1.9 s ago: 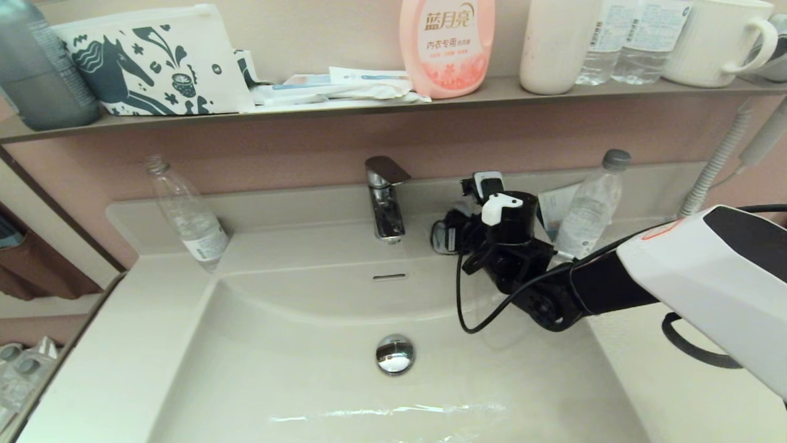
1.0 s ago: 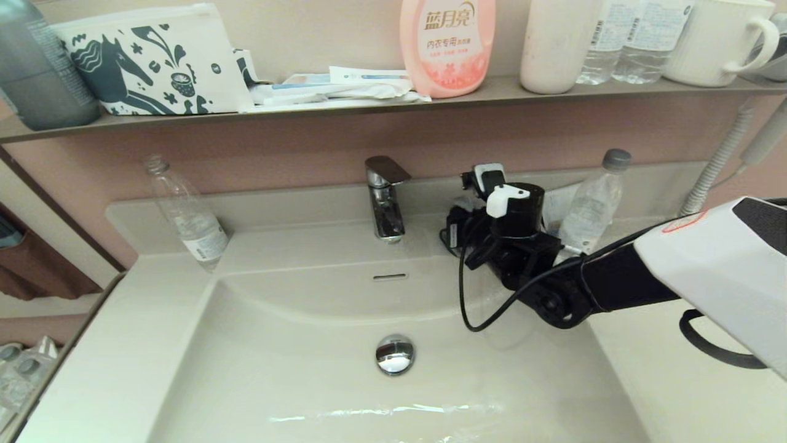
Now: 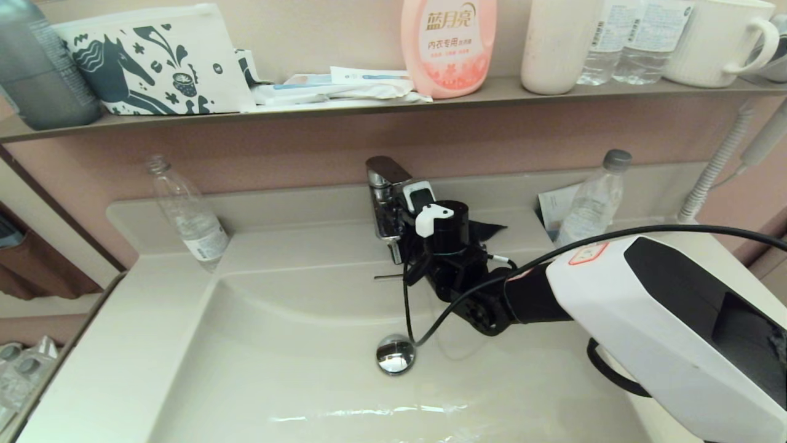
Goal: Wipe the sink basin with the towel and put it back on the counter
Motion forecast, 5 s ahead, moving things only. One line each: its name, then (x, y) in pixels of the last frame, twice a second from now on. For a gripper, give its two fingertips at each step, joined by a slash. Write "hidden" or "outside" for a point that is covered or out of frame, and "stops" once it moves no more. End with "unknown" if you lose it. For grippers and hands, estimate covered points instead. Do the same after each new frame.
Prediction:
gray towel: (450, 242) (481, 240) (509, 242) (600, 281) (735, 367) (751, 411) (733, 409) (706, 365) (687, 321) (718, 318) (748, 361)
robot's right gripper: (404, 219)/(406, 218) (454, 217)/(456, 217) (493, 215)/(495, 214) (559, 218)/(562, 217) (756, 294)/(761, 294) (770, 366)/(774, 365) (734, 373)/(737, 374) (681, 344)/(684, 344) (660, 300)/(662, 301) (717, 290)/(720, 291) (761, 331)/(765, 332)

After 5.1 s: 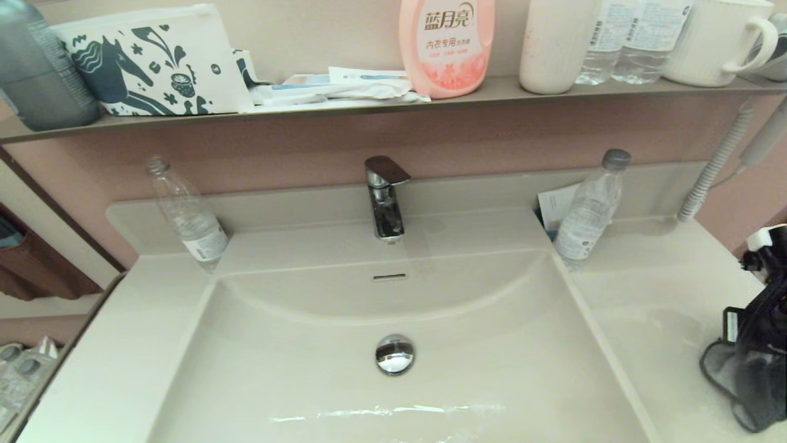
gray towel: (749, 379) (690, 367) (703, 354) (722, 340) (738, 328) (738, 330) (739, 336) (740, 343) stops
robot's right gripper: (742, 342)/(746, 343) (667, 319)/(670, 320) (657, 267)/(659, 268) (743, 292)/(747, 293) (785, 296)/outside outside (749, 296)/(753, 297) (759, 327)/(785, 337) (743, 280)/outside (755, 278)/outside (743, 294)/outside

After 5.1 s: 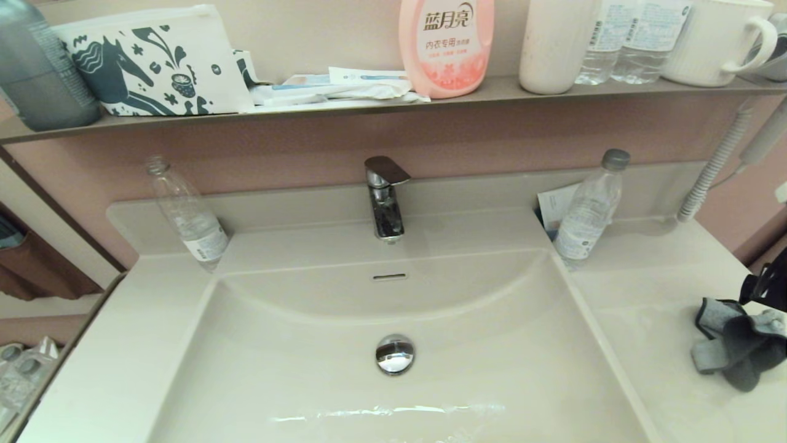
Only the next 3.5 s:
robot's right gripper: (738, 296)/outside (727, 283)/outside (755, 286)/outside (766, 303)/(768, 303) outside outside outside outside

